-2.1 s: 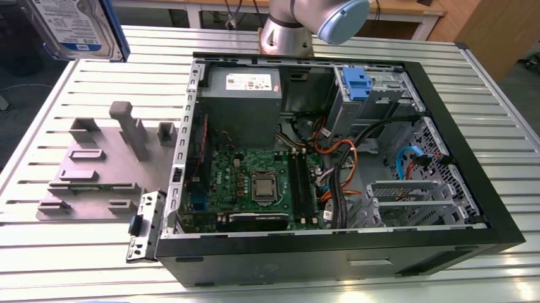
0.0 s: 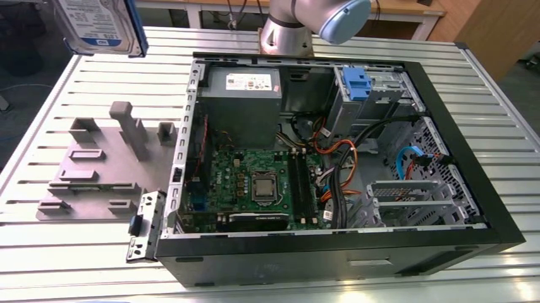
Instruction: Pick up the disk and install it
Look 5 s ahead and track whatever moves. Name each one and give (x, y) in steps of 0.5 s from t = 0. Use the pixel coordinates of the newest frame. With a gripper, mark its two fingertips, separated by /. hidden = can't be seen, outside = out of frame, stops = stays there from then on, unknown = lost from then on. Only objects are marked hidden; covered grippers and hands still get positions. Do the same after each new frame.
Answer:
hard disk in blue caddy: (94, 12) (107, 11) (121, 11) (134, 11) (147, 11) (162, 10) (173, 10) (185, 10) (199, 10) (212, 10) (225, 11)

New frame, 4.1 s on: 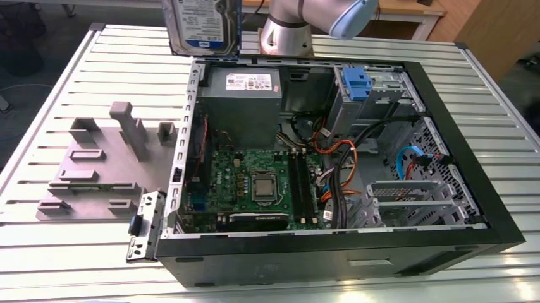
hard disk in blue caddy: (202, 10) (215, 10) (228, 11) (241, 11) (251, 11) (262, 11) (275, 12) (287, 12) (297, 13) (306, 13) (311, 15)

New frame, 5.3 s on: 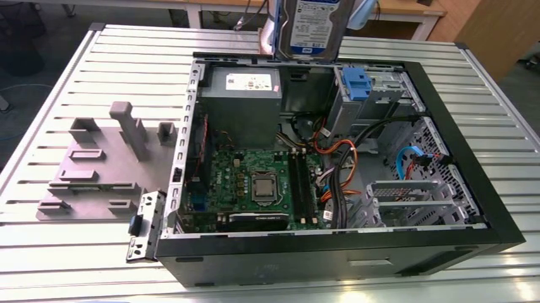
hard disk in blue caddy: (314, 15) (316, 18) (318, 21) (319, 24) (321, 27) (323, 31) (325, 34) (326, 36) (328, 39) (330, 42) (331, 44)
gripper: outside outside outside outside/(324, 3) outside/(325, 7) outside/(326, 9) (325, 2)/(328, 13) (327, 5)/(330, 16) (328, 7)/(331, 18) (330, 10)/(333, 21) (331, 12)/(334, 24)

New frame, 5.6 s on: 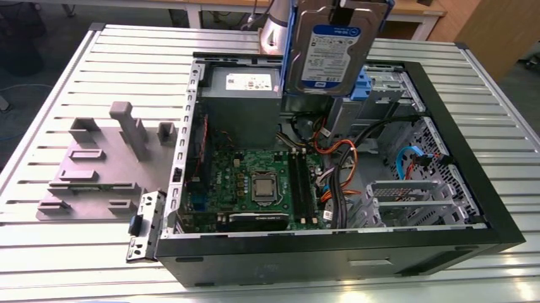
hard disk in blue caddy: (332, 47) (334, 49) (336, 52) (337, 54) (338, 57) (340, 60) (342, 63) (344, 66) (346, 69) (348, 74) (350, 79)
gripper: (332, 15)/(336, 27) (334, 17)/(337, 30) (335, 20)/(339, 32) (336, 22)/(340, 35) (337, 24)/(341, 37) (339, 26)/(343, 39) (341, 30)/(345, 43) (344, 33)/(348, 47) (346, 37)/(350, 51) (349, 42)/(353, 56) (351, 46)/(356, 61)

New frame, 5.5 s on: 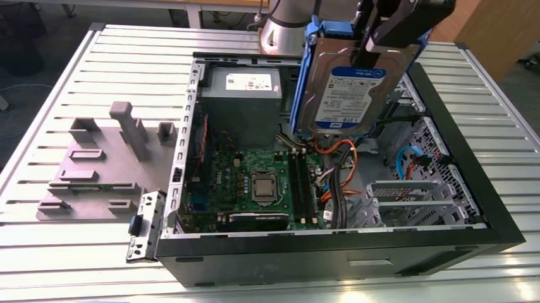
hard disk in blue caddy: (353, 84) (356, 90) (359, 96) (363, 102) (366, 109) (368, 116) (371, 123) (373, 128) (375, 132) (379, 132) (389, 133)
gripper: (354, 52)/(359, 67) (357, 57)/(362, 73) (360, 62)/(365, 79) (363, 68)/(369, 86) (366, 75)/(372, 94) (369, 82)/(375, 101) (373, 90)/(379, 109) (376, 97)/(383, 118) (377, 100)/(384, 121) (380, 100)/(388, 121) (394, 100)/(402, 121)

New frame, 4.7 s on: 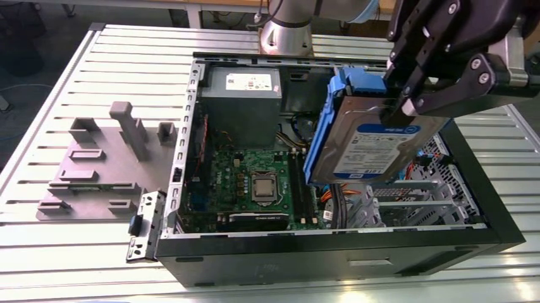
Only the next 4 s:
hard disk in blue caddy: (381, 132) (394, 133) (407, 133) (418, 134) (423, 136) (428, 138) (433, 139) (438, 141) (445, 141)
gripper: (385, 100)/(393, 121) (399, 100)/(408, 121) (413, 100)/(422, 120) (426, 99)/(436, 120) (430, 99)/(440, 120) (436, 101)/(447, 122) (442, 105)/(453, 126) (449, 106)/(460, 127) (459, 107)/(470, 128)

